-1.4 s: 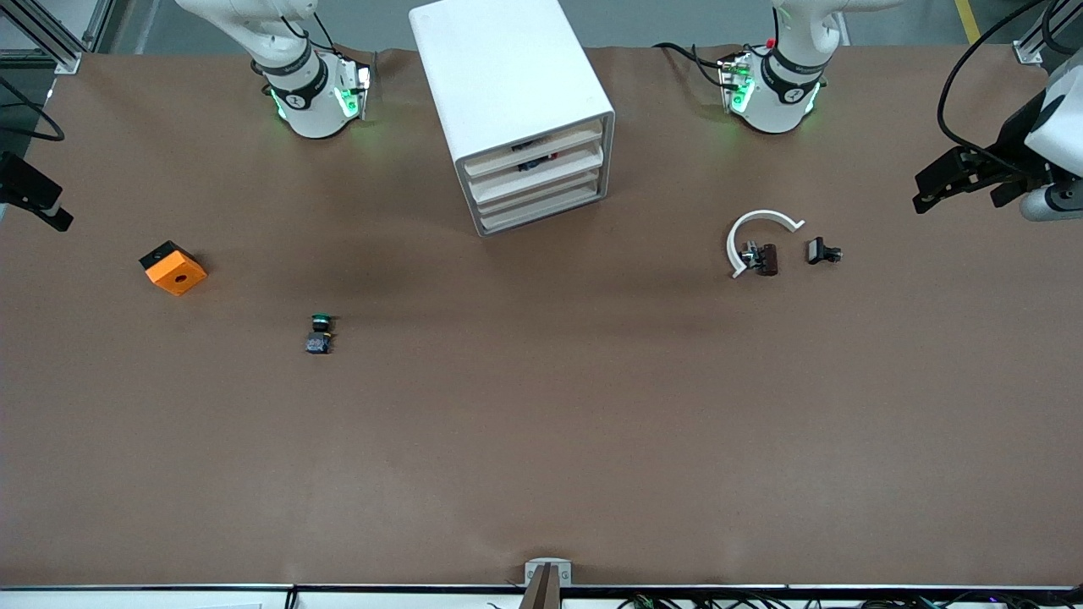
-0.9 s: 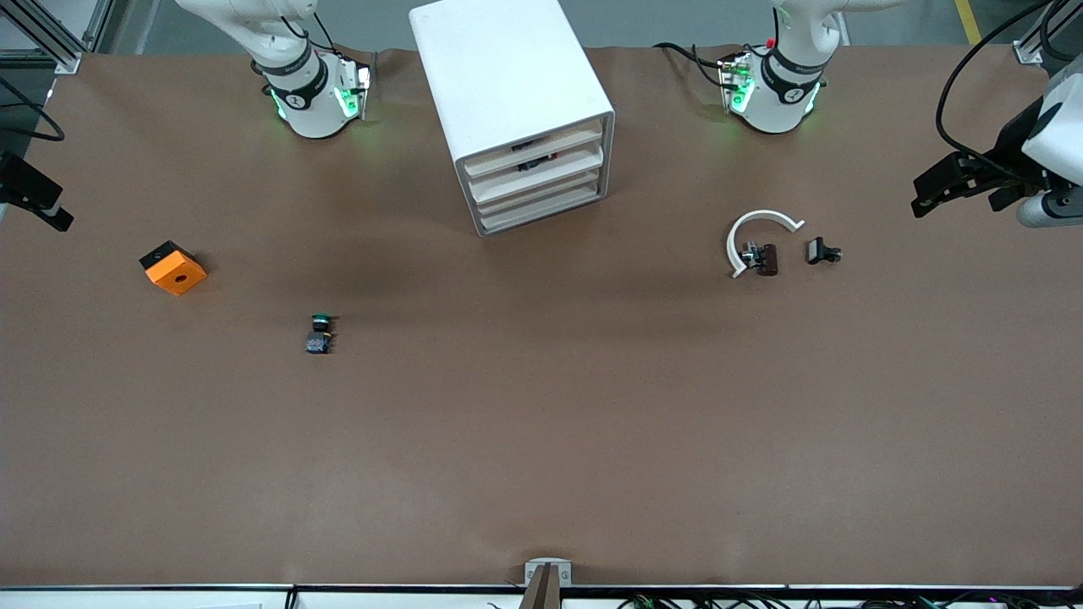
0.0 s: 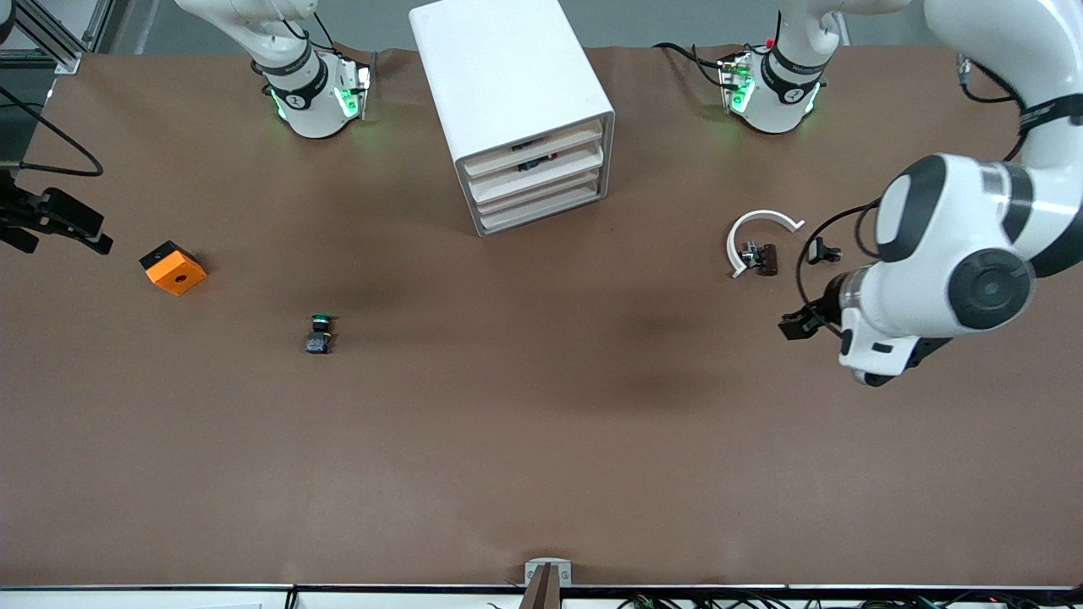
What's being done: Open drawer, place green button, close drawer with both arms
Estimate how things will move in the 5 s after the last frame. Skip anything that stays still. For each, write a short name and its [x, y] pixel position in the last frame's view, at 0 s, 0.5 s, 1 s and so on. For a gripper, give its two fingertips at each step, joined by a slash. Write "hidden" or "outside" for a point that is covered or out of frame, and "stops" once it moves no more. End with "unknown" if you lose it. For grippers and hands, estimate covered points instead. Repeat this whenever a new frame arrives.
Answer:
green push button: [320, 333] [320, 333] [320, 333] [320, 333] [320, 333] [320, 333] [320, 333] [320, 333] [324, 335] [368, 292] [433, 268]
white drawer: [530, 173] [530, 173] [530, 173] [530, 173] [530, 173] [530, 173] [530, 173] [531, 175] [548, 209] [554, 226] [555, 228]
robot's left gripper: [788, 321]/[834, 288] [728, 323]/[755, 279] [666, 300]/[682, 258] [613, 260]/[616, 231] [575, 232]/[574, 214] [554, 207]/[552, 194] [546, 191]/[543, 179] [547, 190]/[546, 186] [569, 240]/[569, 236] [575, 263]/[574, 254] [592, 307]/[588, 270]
robot's right gripper: [38, 247]/[107, 248] [107, 277]/[170, 274] [191, 324]/[247, 317] [240, 341]/[290, 335] [271, 353]/[316, 349] [290, 350]/[334, 348] [289, 348]/[329, 347] [303, 349]/[322, 348] [304, 353]/[324, 353] [346, 302]/[366, 309] [424, 252]/[442, 264]

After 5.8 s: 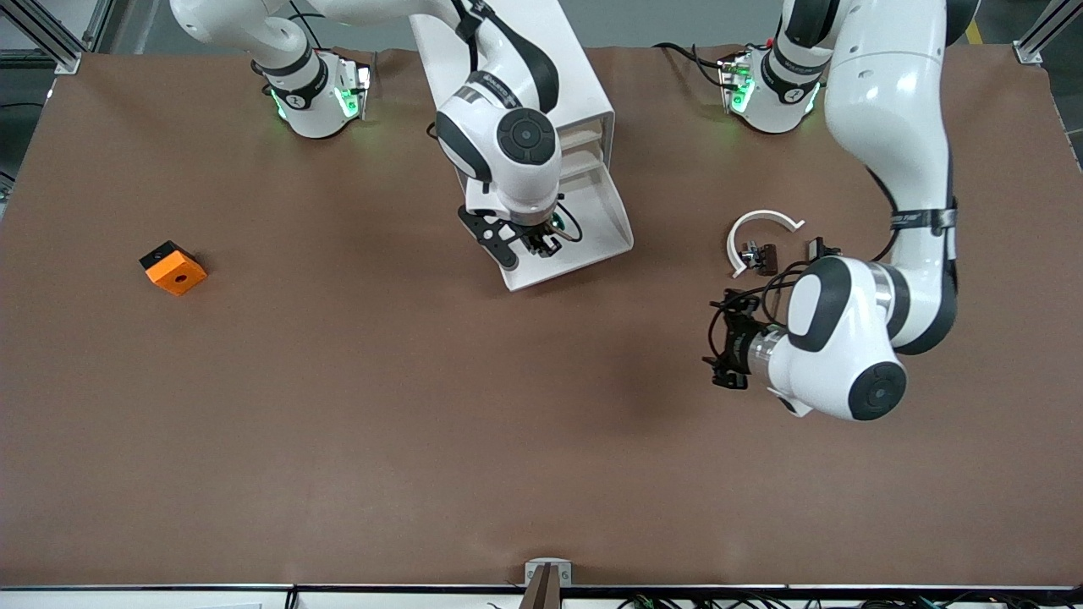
white drawer: [555, 228] [555, 228] [555, 228] [555, 228] [555, 228] [555, 228] [548, 217] [540, 199] [533, 181] [530, 173] [530, 173]
robot's left gripper: [707, 356]/[714, 306] [754, 354]/[783, 306] [770, 346]/[816, 313] [754, 348]/[804, 324] [667, 340]/[715, 327] [587, 324]/[630, 316] [553, 282]/[595, 277] [520, 236]/[561, 227] [511, 215]/[551, 205] [510, 219]/[550, 208] [591, 331]/[632, 309]
robot's right gripper: [521, 234]/[535, 249] [534, 234]/[547, 249] [537, 236]/[550, 250] [536, 227]/[564, 258] [474, 218]/[512, 258] [330, 209]/[388, 233] [202, 225]/[264, 229] [121, 228]/[184, 227] [94, 225]/[161, 223] [34, 207]/[107, 210] [42, 209]/[114, 211]

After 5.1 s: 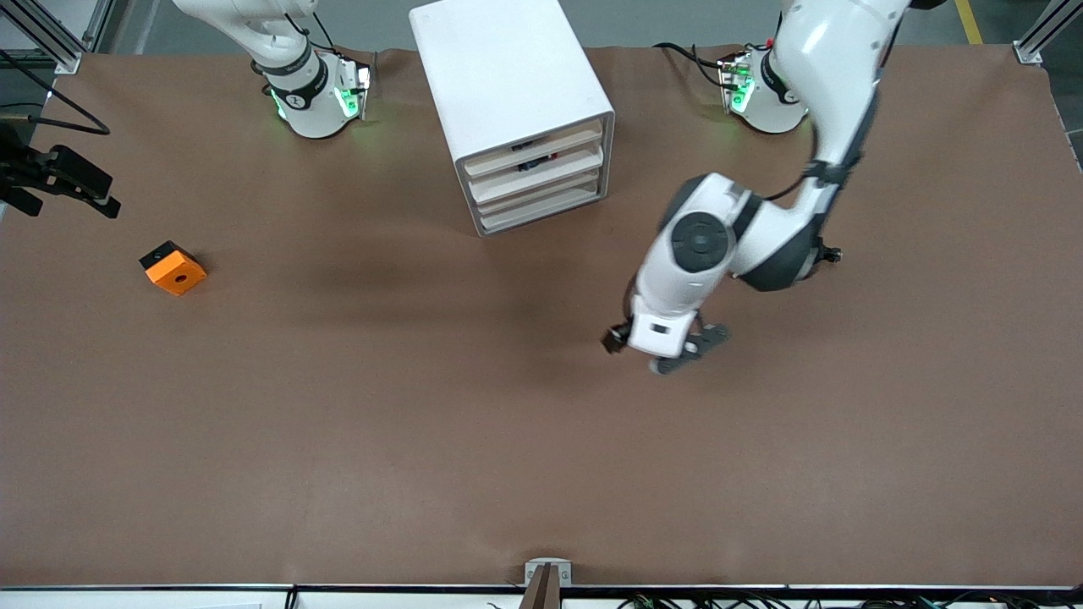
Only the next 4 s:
robot's left gripper: [618, 348]/[660, 324] [765, 376]/[812, 350] [842, 337]/[898, 314] [902, 282]/[965, 267] [912, 229]/[981, 219] [916, 206]/[986, 199] [914, 203]/[985, 197] [906, 201]/[977, 196] unknown
robot's right gripper: [42, 209]/[114, 211] [43, 209]/[116, 211] [49, 210]/[121, 211] [58, 211]/[131, 211] stops

